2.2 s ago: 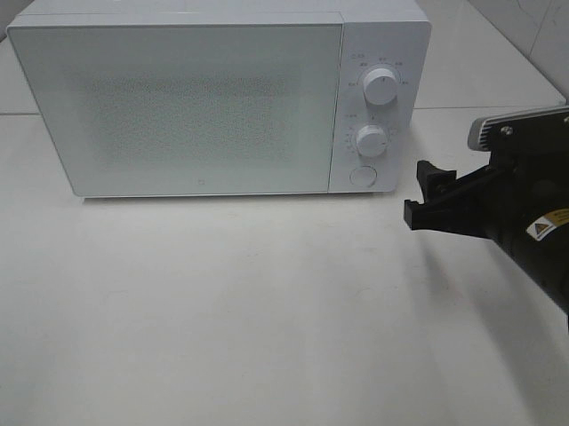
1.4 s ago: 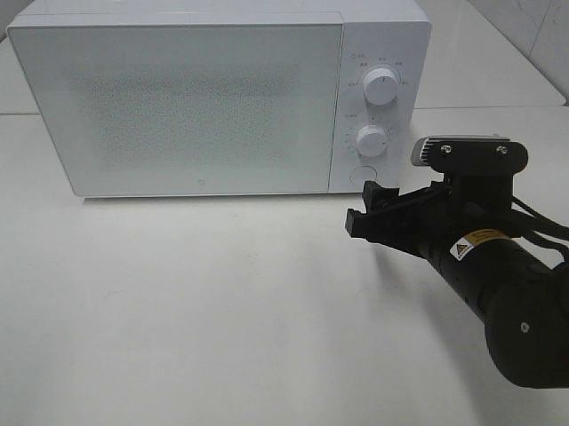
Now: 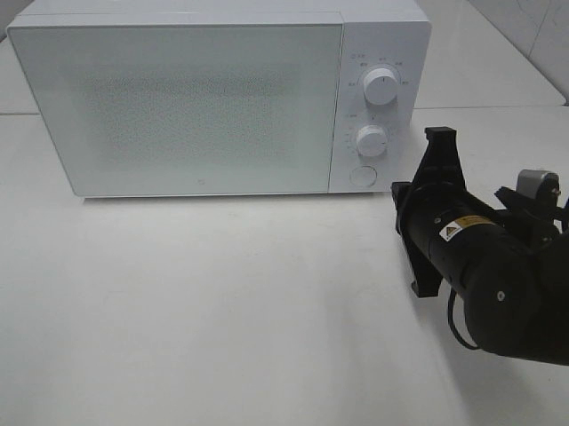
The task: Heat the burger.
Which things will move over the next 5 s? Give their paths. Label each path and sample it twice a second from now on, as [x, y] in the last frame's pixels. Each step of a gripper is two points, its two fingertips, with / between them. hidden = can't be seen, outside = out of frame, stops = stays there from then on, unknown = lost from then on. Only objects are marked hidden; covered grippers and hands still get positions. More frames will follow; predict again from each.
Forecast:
white microwave door: [184, 108] [184, 108] [184, 108] [184, 108] [180, 113] [161, 140] [142, 166] [125, 188] stops
right gripper: [396, 190]/[396, 185] [383, 187]/[383, 181] [370, 183]/[370, 178] [363, 180]/[363, 175] [359, 177]/[359, 172] [358, 176]/[358, 171] [358, 175]/[358, 170] [358, 174]/[358, 169] [360, 175]/[360, 170] [363, 193]/[363, 187] [358, 216]/[359, 209]

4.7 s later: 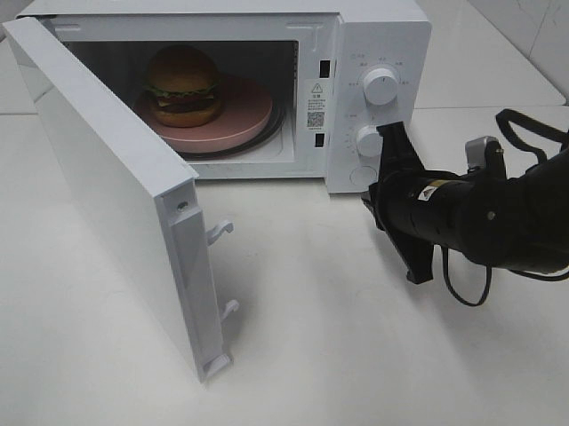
right gripper: [365, 201]/[365, 194] [353, 226]/[355, 220] [346, 244]/[349, 237] [357, 228]/[360, 222] [357, 223]/[356, 210] [367, 193]/[358, 179] [356, 197]/[330, 190] [319, 186]/[297, 178] [279, 179]/[261, 171] [253, 175]/[242, 165] [238, 171]/[233, 149]

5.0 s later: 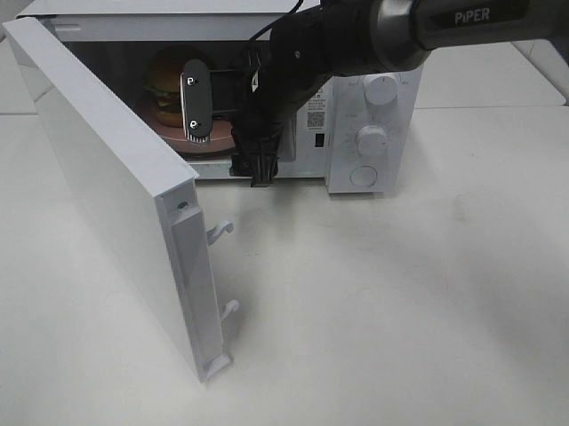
burger: [183, 86] [183, 86] [183, 86] [185, 85] [188, 83] [202, 75] [201, 78] [191, 94] [187, 106] [190, 114] [203, 123]
pink plate: [203, 113] [203, 113] [203, 113] [204, 113] [205, 113] [216, 105] [215, 107] [210, 122] [208, 134] [213, 140] [229, 152]
right gripper: [238, 171]/[233, 149] [233, 164]/[230, 134] [229, 158]/[227, 125] [226, 151]/[226, 125] [226, 142]/[226, 130] [232, 130]/[232, 122] [233, 133]/[233, 125] [237, 142]/[235, 133] [246, 149]/[242, 140] [260, 154]/[255, 145] [284, 170]/[279, 161]

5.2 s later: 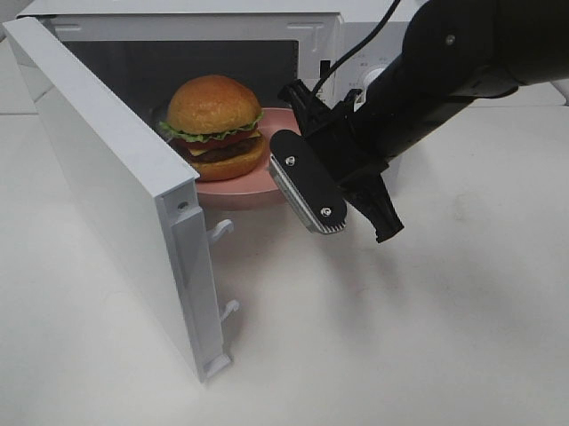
burger: [213, 129] [252, 134] [293, 136] [342, 132] [425, 117] [529, 113] hidden hidden hidden hidden hidden
pink plate: [240, 159] [278, 170] [321, 180] [375, 182] [461, 174] [543, 166] [567, 157] hidden hidden hidden [567, 296]
right gripper: [296, 179]/[291, 170] [334, 197]/[329, 186] [372, 233]/[366, 215] [424, 253]/[417, 231] [502, 250]/[498, 225] outside outside outside [567, 253]/[567, 238] [567, 293]/[567, 278] [561, 314]/[564, 300]

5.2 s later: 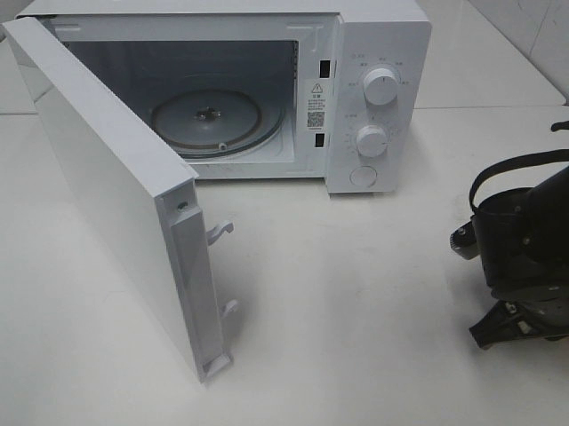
right gripper: [557, 322]/[562, 309] [547, 332]/[561, 312] [539, 339]/[566, 307] [537, 333]/[567, 299] [547, 331]/[559, 289] [565, 333]/[544, 281] outside outside outside outside outside

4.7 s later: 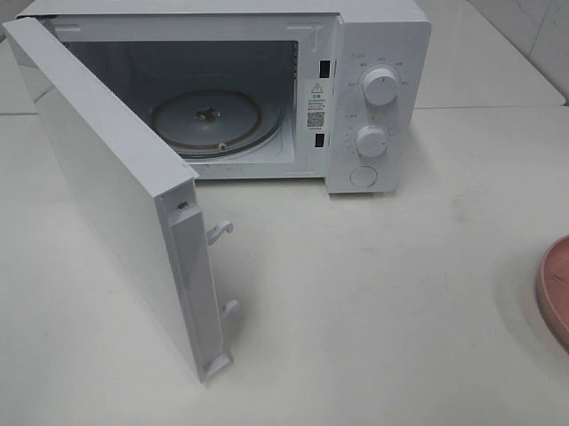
white microwave door: [123, 190] [123, 190] [123, 190] [123, 190] [123, 190] [123, 190] [123, 190] [123, 190] [123, 190] [139, 172] [167, 143]
left gripper: outside outside outside outside outside outside outside outside [62, 138]/[67, 145] [93, 125]/[97, 132] [143, 105]/[149, 112]

